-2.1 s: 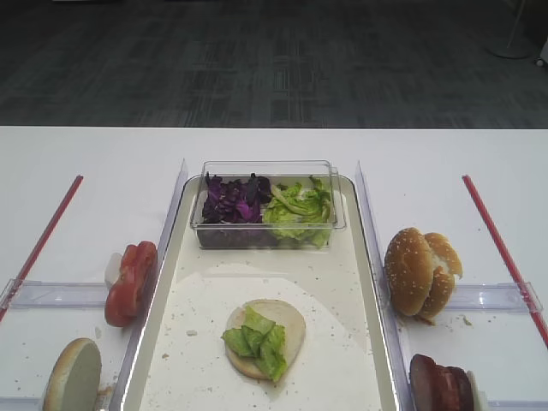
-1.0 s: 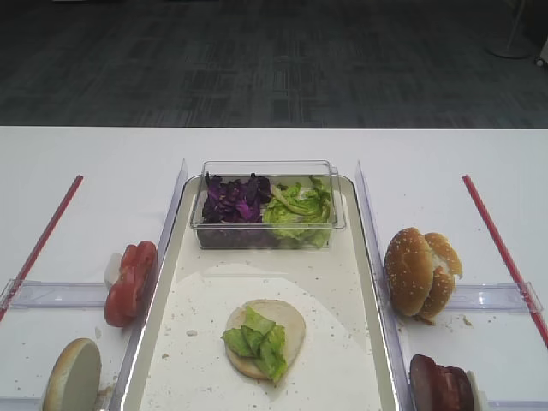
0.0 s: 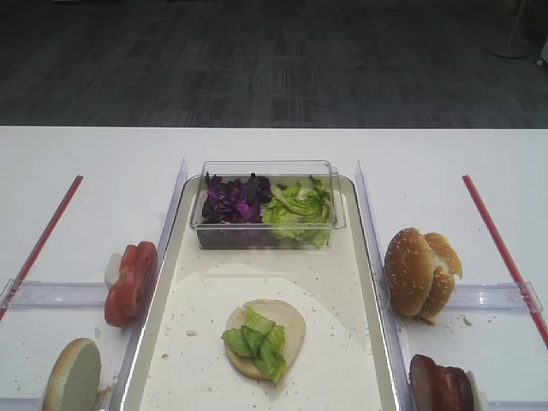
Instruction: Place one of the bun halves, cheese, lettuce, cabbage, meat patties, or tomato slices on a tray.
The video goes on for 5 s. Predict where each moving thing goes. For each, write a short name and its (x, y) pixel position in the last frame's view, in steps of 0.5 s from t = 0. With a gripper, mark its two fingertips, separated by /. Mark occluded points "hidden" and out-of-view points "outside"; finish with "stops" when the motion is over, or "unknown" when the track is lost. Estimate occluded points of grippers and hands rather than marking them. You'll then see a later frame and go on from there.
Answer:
robot's left gripper: outside outside outside/(20, 248) outside/(29, 249) (6, 241)/(49, 237) (87, 225)/(123, 227) (121, 260)/(157, 263) (125, 267)/(160, 270) (133, 267)/(167, 269) (140, 274)/(171, 276) (142, 276)/(167, 277)

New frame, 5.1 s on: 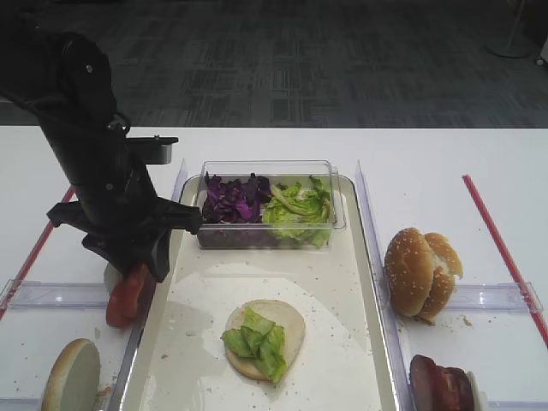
red tomato slice: (140, 279) (139, 279) (137, 277) (139, 264) (146, 242) (167, 237) (213, 223) (237, 220) (254, 252) (264, 280) (265, 292)
robot's left gripper: (140, 275)/(161, 276) (139, 275)/(145, 275) (140, 275)/(141, 275) (141, 257)/(142, 258) (146, 234)/(147, 234) (159, 235)/(160, 235) (217, 216)/(218, 216) (240, 205)/(240, 204) (257, 249)/(258, 249) (266, 291)/(267, 290) (262, 286)/(263, 285)

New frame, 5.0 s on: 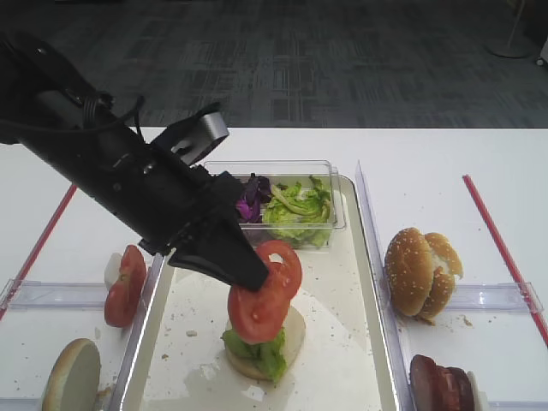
red tomato slice: (265, 292) (247, 281) (251, 307) (265, 321) (271, 331) (265, 334) (257, 336) (259, 330) (262, 323) stops
robot's left gripper: (262, 286)/(263, 285) (243, 270)/(243, 270) (248, 299)/(249, 299) (266, 315)/(267, 314) (270, 324)/(271, 324) (262, 317)/(262, 316) (254, 328)/(254, 328) (260, 319)/(260, 319) (261, 315)/(261, 314) stops

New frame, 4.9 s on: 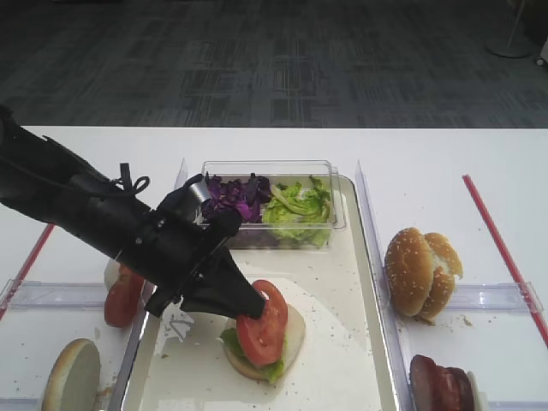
red tomato slice: (262, 324) (260, 327) (258, 329) (255, 331) stops
robot's left gripper: (261, 315)/(262, 314) (253, 322)/(270, 307) (247, 328)/(278, 302) (242, 334)/(277, 308) (233, 341)/(269, 320) (220, 295)/(258, 282) (214, 238)/(258, 241) (164, 215)/(208, 235) (162, 213)/(206, 233) (95, 193)/(145, 205) (41, 187)/(94, 193)

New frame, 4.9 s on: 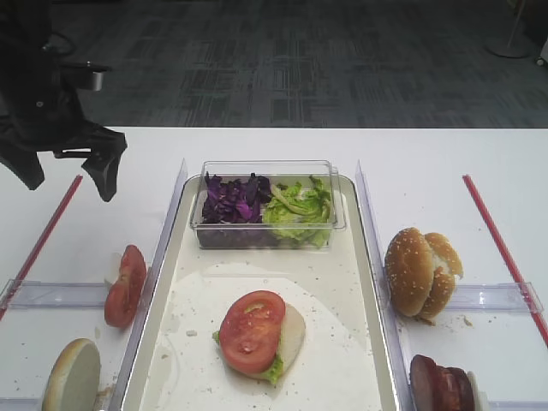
robot's left gripper: (49, 188)/(102, 194) (17, 185)/(72, 190) (7, 183)/(63, 185) outside/(51, 154) outside/(24, 164) outside outside outside outside stops

